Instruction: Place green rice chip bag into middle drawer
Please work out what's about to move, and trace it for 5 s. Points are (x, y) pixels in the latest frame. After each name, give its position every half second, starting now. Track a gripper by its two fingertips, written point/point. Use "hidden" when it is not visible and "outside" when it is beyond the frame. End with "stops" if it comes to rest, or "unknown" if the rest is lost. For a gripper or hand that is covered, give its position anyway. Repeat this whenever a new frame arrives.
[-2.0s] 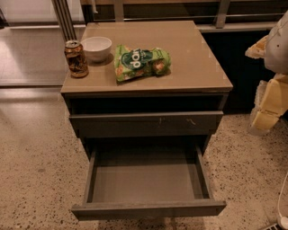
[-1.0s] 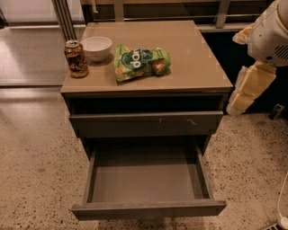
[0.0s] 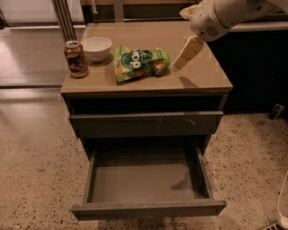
green rice chip bag: (142, 63) (142, 63) (142, 63) (142, 63) (142, 63) (142, 63) (142, 63) (140, 62) (139, 62) (140, 65) (142, 71)
robot gripper: (174, 69)/(181, 13) (170, 69)/(177, 14) (162, 71)/(170, 18) (152, 72)/(160, 22) (148, 74)/(156, 28) (147, 76)/(153, 37) (146, 74)/(150, 44) (147, 70)/(149, 48) (146, 68)/(148, 49) (148, 71)/(148, 52) (151, 76)/(149, 57)

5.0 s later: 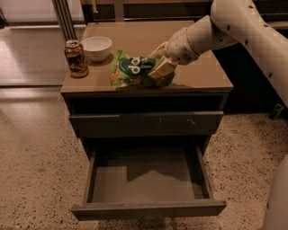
green rice chip bag: (142, 71) (146, 81) (148, 87) (150, 105) (150, 130) (154, 151) (155, 155) (157, 164) (157, 171) (156, 177) (155, 180)
robot gripper: (151, 76)/(149, 57) (157, 85)/(155, 64) (160, 90)/(157, 69) (163, 107)/(160, 86) (162, 132)/(158, 112) (164, 153)/(160, 136) (165, 156)/(160, 141) (166, 167)/(162, 154) (165, 175)/(161, 164) (164, 180)/(161, 170) (163, 183)/(160, 172)

